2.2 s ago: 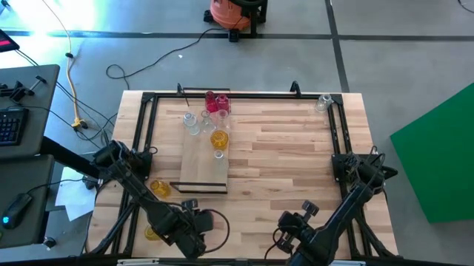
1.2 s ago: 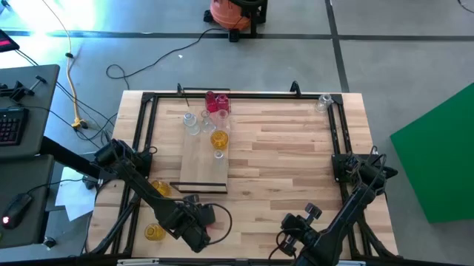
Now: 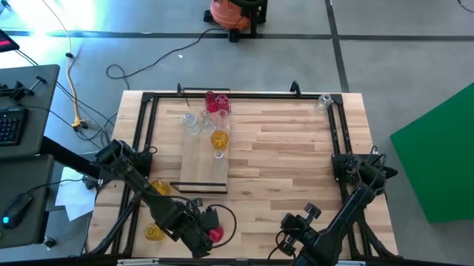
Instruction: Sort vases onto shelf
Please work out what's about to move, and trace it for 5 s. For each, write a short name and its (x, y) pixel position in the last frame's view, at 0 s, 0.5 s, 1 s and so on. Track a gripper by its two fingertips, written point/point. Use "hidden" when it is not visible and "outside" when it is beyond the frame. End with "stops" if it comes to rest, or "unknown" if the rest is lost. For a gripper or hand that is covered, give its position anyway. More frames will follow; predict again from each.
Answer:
red glass vase: (213, 232) (210, 216) (210, 181) (205, 130) (187, 105) (178, 94) (184, 92) (188, 95) (191, 97) (193, 99) (195, 101)
robot's left gripper: (208, 229)/(208, 230) (206, 220)/(206, 222) (204, 179)/(205, 181) (198, 127)/(198, 129) (174, 99)/(175, 100) (172, 93)/(173, 95) (180, 88)/(181, 89) (183, 91)/(184, 92) (187, 94)/(188, 95) stops
robot's right gripper: (288, 217)/(288, 217) (288, 217)/(288, 217) (286, 218)/(286, 218) (286, 218)/(286, 218) (282, 213)/(282, 213) (274, 208)/(274, 208) (270, 210)/(270, 210) stops

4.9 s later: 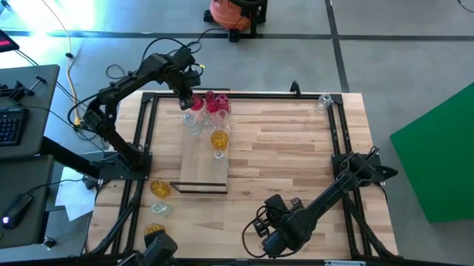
robot's left gripper: (190, 96)/(191, 97) (190, 99)/(190, 100) (190, 99)/(191, 100) (190, 101)/(191, 102) (190, 102)/(191, 103) (191, 102)/(192, 104) (191, 102)/(193, 105) (192, 103)/(194, 106) (191, 98)/(193, 101) (186, 91)/(188, 95) (165, 106)/(166, 110)

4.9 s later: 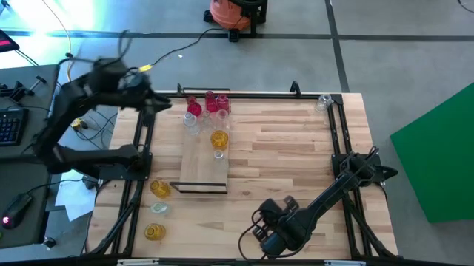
robot's left gripper: (171, 101)/(172, 105) (139, 121)/(139, 124) (161, 126)/(159, 129) (197, 150)/(195, 154) (182, 173)/(180, 178) (159, 197)/(158, 201) (143, 186)/(143, 189) (147, 191)/(147, 201) (156, 183)/(157, 195) (156, 186)/(157, 197) (157, 187)/(158, 194)
robot's right gripper: (266, 213)/(266, 213) (266, 220)/(266, 220) (266, 220)/(266, 220) (255, 209)/(255, 209) (254, 210)/(254, 210) (257, 215)/(257, 215) (256, 216)/(256, 216) (255, 215)/(255, 215) (255, 215)/(255, 215) stops

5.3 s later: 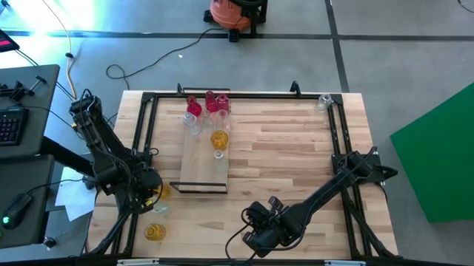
amber glass vase: (160, 188) (160, 190) (159, 185) (157, 173) (165, 161) (175, 152) (192, 153) (199, 147) (201, 144) stops
robot's left gripper: (156, 189)/(157, 193) (154, 187)/(154, 188) (151, 181)/(151, 182) (148, 169)/(148, 170) (155, 159)/(155, 160) (165, 149)/(165, 149) (185, 150)/(185, 150) (192, 146)/(192, 146) (195, 142)/(195, 142) stops

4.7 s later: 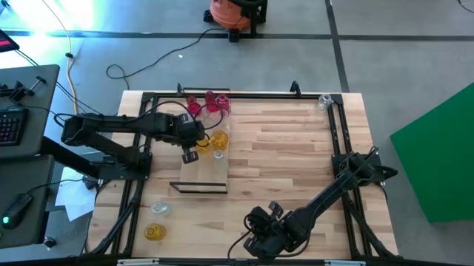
robot's left gripper: (194, 140)/(194, 141) (194, 141)/(195, 143) (200, 133)/(201, 138) (186, 126)/(187, 131) (153, 117)/(155, 121) (150, 122)/(152, 126) (157, 120)/(160, 124) (159, 107)/(162, 111) (151, 90)/(154, 94) (145, 87)/(149, 91) (144, 87)/(148, 91)
robot's right gripper: (250, 224)/(250, 224) (250, 225)/(250, 225) (250, 225)/(250, 225) (251, 224)/(251, 224) (253, 216)/(253, 216) (255, 148)/(255, 148) (284, 107)/(284, 107) (292, 98)/(292, 98) (310, 87)/(310, 86) (312, 104)/(319, 101) (313, 105)/(319, 103)

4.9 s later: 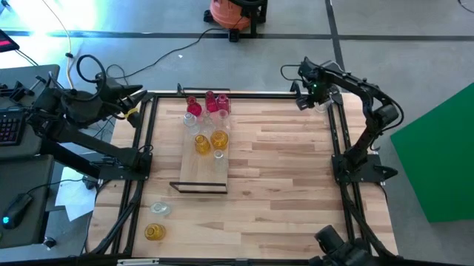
robot's right gripper: (312, 108)/(318, 105) (317, 99)/(323, 97) (315, 96)/(322, 95) (313, 96)/(320, 96) (316, 93)/(322, 94) (318, 94)/(324, 96) (316, 96)/(323, 97) (322, 95)/(328, 97) (321, 93)/(327, 95) (318, 98)/(324, 99) (315, 102)/(315, 102)

